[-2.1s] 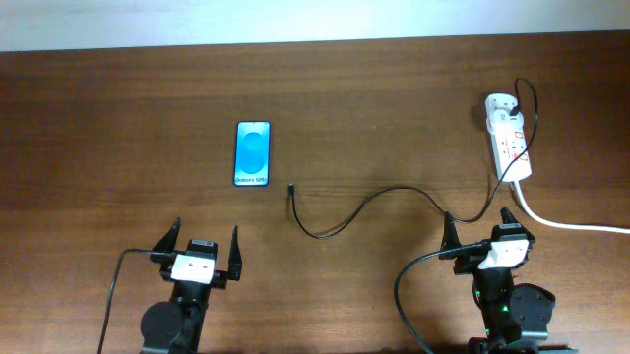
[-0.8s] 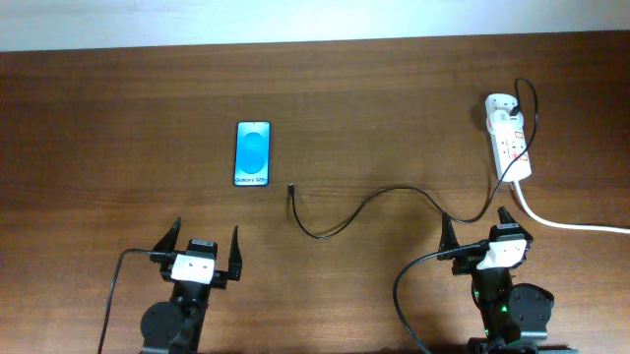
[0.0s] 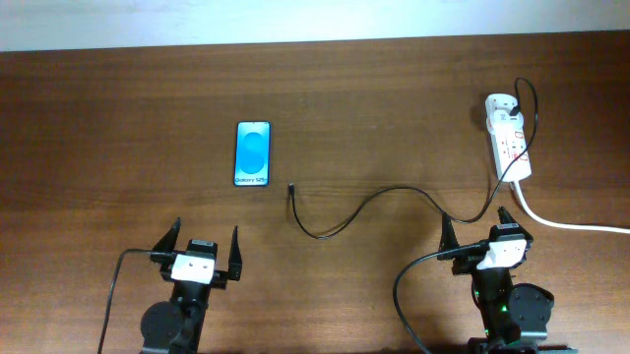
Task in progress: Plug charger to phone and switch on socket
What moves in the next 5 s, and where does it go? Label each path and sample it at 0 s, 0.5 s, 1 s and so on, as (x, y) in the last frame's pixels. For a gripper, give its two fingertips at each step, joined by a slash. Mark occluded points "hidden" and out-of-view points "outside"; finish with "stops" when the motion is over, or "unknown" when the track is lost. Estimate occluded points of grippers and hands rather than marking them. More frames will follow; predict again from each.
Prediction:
robot's left gripper: (180, 221)/(233, 229) (180, 221)/(233, 229) (184, 220)/(237, 230) (186, 220)/(238, 228) (186, 176)/(241, 188) (208, 141)/(257, 153) (211, 142)/(259, 154) (217, 151)/(264, 150) (218, 123)/(265, 118) (220, 124)/(266, 118) (235, 140)/(278, 137)
robot's right gripper: (446, 213)/(499, 209) (446, 213)/(499, 209) (445, 212)/(498, 206) (438, 214)/(491, 202) (441, 203)/(496, 188) (446, 186)/(501, 173) (435, 163)/(483, 153) (431, 165)/(478, 157) stops

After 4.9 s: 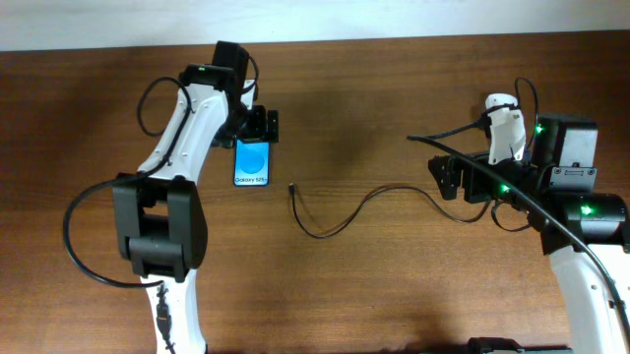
blue-screen smartphone: (252, 153) (252, 153) (252, 153) (250, 152) (250, 129) (266, 142) (285, 138) (292, 143) (296, 149) (300, 156) (306, 157)
robot's left gripper: (231, 143)/(274, 139) (235, 153)/(276, 152) (233, 152)/(272, 153) (238, 155)/(267, 155) (235, 129)/(267, 128) (255, 148)/(284, 131) (292, 156)/(307, 123) (280, 162)/(294, 133) (290, 170)/(305, 142) (294, 172)/(308, 144) (296, 173)/(310, 145)
robot's right gripper: (431, 164)/(478, 157) (431, 165)/(478, 157) (431, 165)/(477, 157) (431, 166)/(477, 159) (431, 166)/(477, 159) (427, 167)/(472, 160) (426, 167)/(471, 161) (374, 146)/(404, 154) (311, 153)/(329, 163) (307, 154)/(312, 157) (313, 157)/(313, 157)

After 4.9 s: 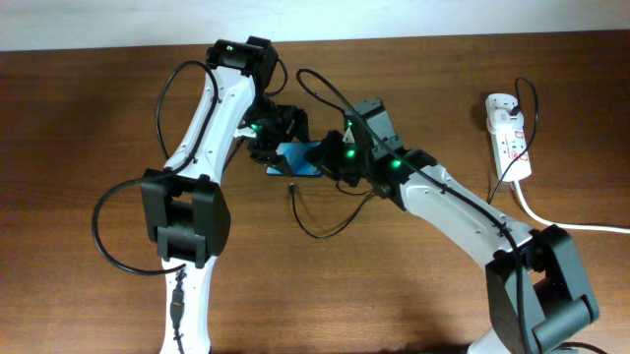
blue-screen smartphone: (299, 158) (331, 150) (409, 66) (385, 51) (367, 38) (325, 54) (259, 84) (232, 77) (223, 77) (234, 78) (277, 84)
black charger cable: (425, 193) (425, 193) (425, 193) (425, 193) (425, 193) (425, 193) (425, 193) (425, 193) (425, 193) (436, 178) (420, 170)
robot's left gripper: (294, 173)/(308, 145) (294, 168)/(321, 133) (341, 97)/(342, 81) (342, 47)/(349, 21) (366, 36)/(366, 34) (308, 36)/(308, 34) (265, 79)/(265, 78) (236, 72)/(236, 71) (226, 72)/(226, 71) (238, 73)/(238, 72) (281, 78)/(281, 77)
robot's right gripper: (309, 155)/(310, 155) (340, 145)/(341, 145) (416, 68)/(416, 69) (366, 54)/(366, 54) (373, 49)/(373, 50) (401, 53)/(415, 79) (330, 161)/(355, 164) (299, 192)/(312, 197) (286, 193)/(293, 196) (334, 131)/(334, 131) (297, 151)/(298, 151)

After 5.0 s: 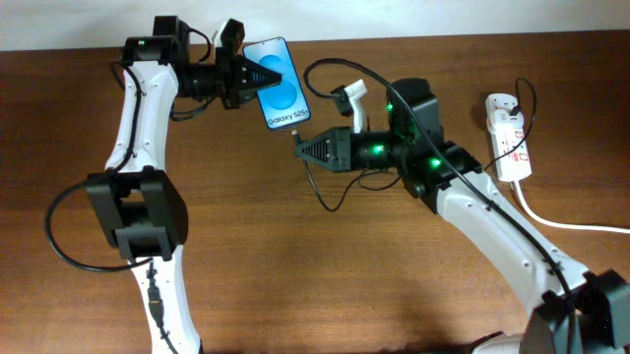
blue-screen smartphone: (277, 84) (278, 83) (280, 84) (281, 84) (283, 84) (287, 85) (274, 117) (289, 153) (287, 161) stops
black charger cable: (420, 170) (420, 170) (420, 170) (420, 170) (420, 169) (420, 169) (413, 193) (423, 196) stops
robot's left gripper: (281, 78)/(281, 77) (281, 77)/(281, 76) (284, 79)/(284, 78) (286, 79)/(286, 78) (286, 78)/(286, 77) (292, 80)/(292, 79) (277, 112)/(277, 111) (292, 152)/(293, 151) (287, 160)/(293, 157) (267, 166)/(291, 158) (244, 124)/(287, 129)
robot's right gripper: (297, 151)/(298, 151) (296, 151)/(296, 151) (297, 145)/(298, 145) (298, 146)/(298, 146) (298, 139)/(298, 139) (308, 128)/(310, 130) (348, 167)/(354, 170) (380, 157)/(388, 159) (380, 157)/(388, 159) (382, 157)/(390, 159) (434, 137)/(450, 140)

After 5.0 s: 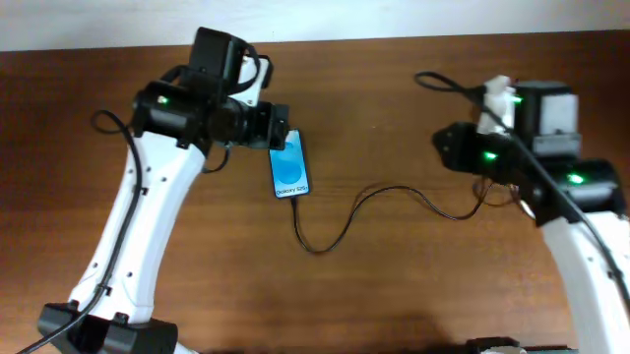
robot's left gripper: (244, 124)/(287, 129) (204, 119)/(256, 119) (203, 119)/(256, 119) (203, 119)/(256, 119) (203, 119)/(256, 119) (203, 119)/(256, 119) (203, 119)/(256, 119) (203, 119)/(256, 119) (203, 119)/(256, 119) (203, 119)/(256, 119) (176, 171)/(229, 177)
robot's right gripper: (434, 137)/(450, 140) (561, 142)/(578, 159) (534, 130)/(558, 147) (520, 130)/(545, 146) (519, 131)/(545, 146) (516, 135)/(542, 151) (612, 58)/outside (528, 127)/(612, 103) (438, 192)/(497, 175) (426, 220)/(477, 206) (427, 220)/(478, 206)

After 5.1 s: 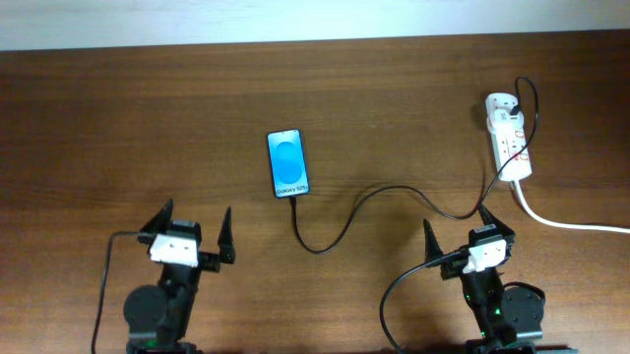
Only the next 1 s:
robot's left gripper: (173, 199)/(227, 207) (174, 220)/(227, 227) (174, 220)/(227, 227)

